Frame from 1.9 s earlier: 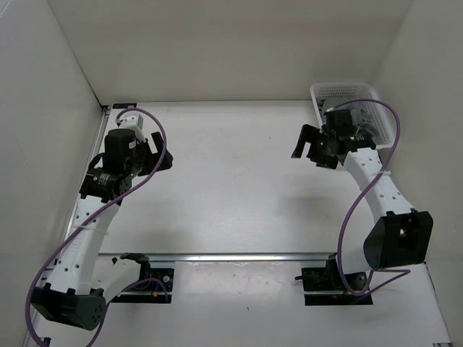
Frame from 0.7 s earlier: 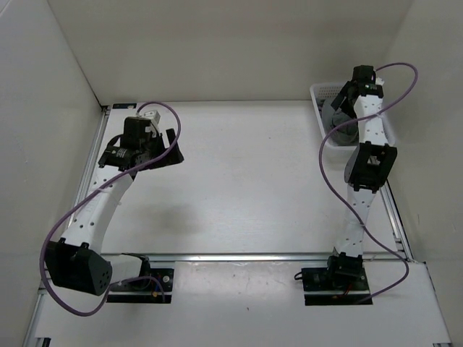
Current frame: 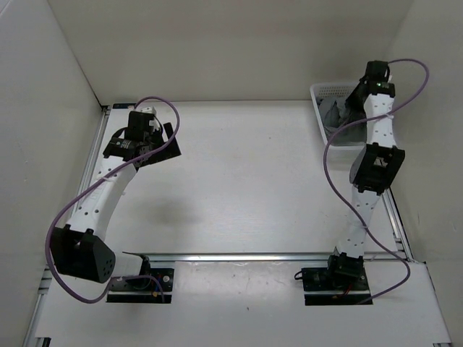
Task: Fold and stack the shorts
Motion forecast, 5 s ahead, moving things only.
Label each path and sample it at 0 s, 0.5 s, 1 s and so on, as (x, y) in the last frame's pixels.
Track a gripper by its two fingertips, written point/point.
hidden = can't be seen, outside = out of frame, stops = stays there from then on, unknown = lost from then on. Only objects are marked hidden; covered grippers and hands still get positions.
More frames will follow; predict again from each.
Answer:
grey shorts: (348, 118) (301, 100) (259, 169) (240, 200) (240, 200) (238, 202) (223, 156) (224, 151) (228, 156) (229, 156) (229, 153)
robot's left gripper: (156, 159)/(179, 152) (149, 157)/(172, 148) (148, 151)/(172, 143) (167, 206)/(189, 199) (161, 214)/(180, 202) (174, 208)/(174, 208) (158, 142)/(158, 142) (153, 169)/(169, 157) (161, 200)/(168, 194) (163, 215)/(181, 200) (175, 203)/(175, 203)
robot's right gripper: (348, 106)/(349, 107) (303, 62)/(306, 62) (278, 155)/(302, 158) (284, 173)/(297, 175) (243, 150)/(265, 150) (233, 152)/(238, 153) (244, 111)/(245, 111) (266, 121)/(288, 120) (308, 197)/(308, 197) (274, 188)/(287, 200) (277, 187)/(277, 187)

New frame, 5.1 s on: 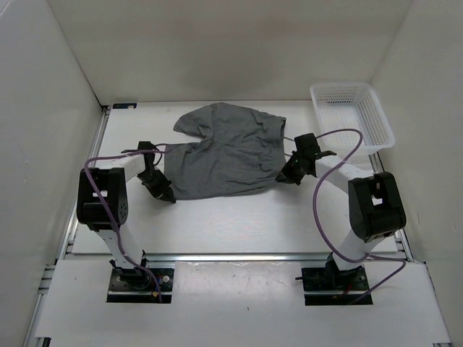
grey shorts: (229, 152) (236, 156) (243, 163) (244, 159) (243, 143) (243, 139) (246, 152) (248, 161) (249, 161) (252, 161) (254, 161)
robot's left gripper: (174, 201)/(174, 201) (164, 182)/(164, 182) (169, 216)/(188, 202) (184, 209)/(184, 209) (183, 174)/(183, 174) (184, 182)/(184, 182) (185, 199)/(185, 199) (186, 199)/(186, 199) (186, 198)/(186, 198) (191, 186)/(191, 186) (192, 188)/(192, 188)
robot's right gripper: (278, 179)/(278, 179) (292, 174)/(292, 174) (297, 204)/(315, 219) (292, 195)/(303, 209) (302, 164)/(302, 164) (305, 182)/(321, 192) (297, 206)/(314, 222) (291, 190)/(302, 205) (306, 186)/(306, 186) (302, 174)/(312, 181) (306, 184)/(321, 193)

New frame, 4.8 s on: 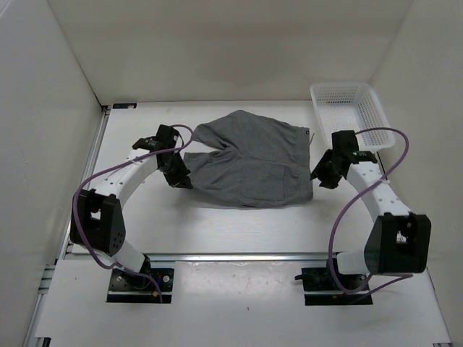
grey shorts: (254, 161) (254, 161) (252, 160) (250, 159) (251, 160) (252, 160) (251, 159) (245, 144) (261, 164) (309, 193) (327, 181)
robot's left gripper: (191, 187)/(191, 187) (193, 189)/(193, 189) (192, 189)/(192, 189) (193, 189)/(193, 189) (193, 189)/(193, 189) (193, 190)/(193, 190) (193, 190)/(193, 190) (184, 152)/(184, 152) (138, 119)/(138, 119) (62, 126)/(62, 126) (160, 142)/(160, 142)
robot's right gripper: (312, 179)/(320, 184) (308, 190)/(308, 190) (300, 175)/(300, 175) (296, 176)/(306, 179) (300, 167)/(319, 174) (291, 192)/(307, 203) (295, 188)/(299, 192) (312, 151)/(312, 151) (335, 122)/(335, 122) (355, 148)/(355, 148) (317, 134)/(317, 134)

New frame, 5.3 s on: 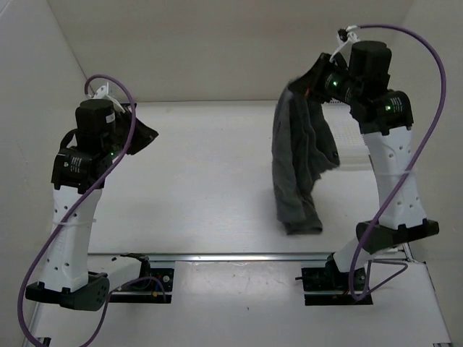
grey shorts: (301, 153) (253, 138) (257, 156) (259, 157) (257, 159) (250, 171) (250, 171) (250, 171) (250, 171) (250, 171) (247, 160)
robot's left gripper: (156, 132)/(156, 132) (163, 141)/(163, 141) (203, 171)/(213, 167) (219, 163)/(227, 160) (211, 163)/(211, 163) (184, 203)/(196, 200) (191, 201)/(202, 199) (197, 200)/(197, 200) (185, 198)/(194, 195) (194, 204)/(198, 203) (192, 173)/(192, 173)
robot's right gripper: (292, 85)/(292, 85) (297, 125)/(297, 125) (298, 181)/(298, 181) (299, 179)/(299, 179) (300, 177)/(300, 177) (301, 191)/(301, 191) (301, 191)/(301, 191) (301, 191)/(301, 191) (301, 191)/(301, 191) (301, 190)/(301, 190) (301, 174)/(301, 174)

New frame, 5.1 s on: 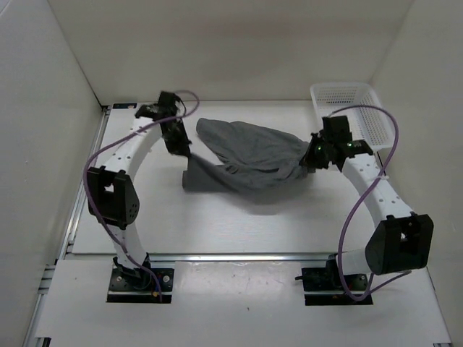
grey shorts: (246, 158) (248, 168) (248, 178) (249, 178) (247, 180) (240, 189) (232, 198) (231, 198) (230, 192) (230, 192) (229, 185)
robot's left gripper: (189, 156)/(189, 156) (175, 193)/(178, 191) (175, 229)/(191, 218) (182, 235)/(196, 224) (194, 209)/(194, 209) (157, 122)/(157, 122) (90, 128)/(90, 128) (152, 117)/(153, 116) (159, 141)/(173, 134) (171, 170)/(181, 166) (178, 167)/(187, 163)
robot's right gripper: (302, 163)/(302, 163) (305, 181)/(305, 181) (304, 202)/(304, 202) (303, 198)/(303, 198) (303, 191)/(303, 191) (316, 148)/(316, 148) (348, 146)/(348, 146) (302, 141)/(309, 142) (287, 134)/(303, 139) (287, 166)/(287, 167) (272, 156)/(272, 156)

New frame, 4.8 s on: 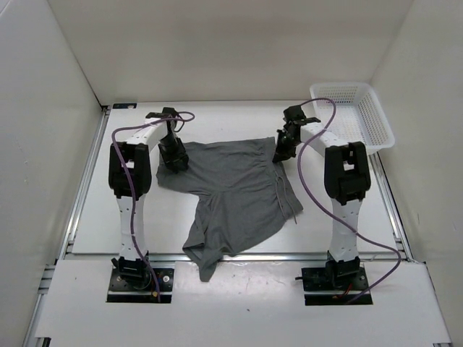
grey shorts: (230, 192) (227, 174) (226, 171) (225, 172) (223, 174) (220, 175) (220, 175) (221, 175) (220, 171) stops
robot's left gripper: (176, 172)/(186, 168) (178, 145)/(188, 140) (171, 138)/(174, 137) (182, 204)/(199, 201) (187, 199)/(187, 199) (154, 184)/(165, 178) (155, 173)/(164, 167) (170, 207)/(173, 206) (170, 197)/(170, 197) (160, 192)/(168, 187) (149, 213)/(165, 200)
robot's right gripper: (274, 160)/(275, 161) (264, 135)/(275, 140) (276, 131)/(289, 137) (284, 193)/(301, 203) (282, 188)/(299, 199) (281, 190)/(297, 200) (281, 191)/(295, 199) (280, 186)/(288, 192) (284, 185)/(293, 194) (278, 183)/(285, 192) (279, 186)/(287, 196)

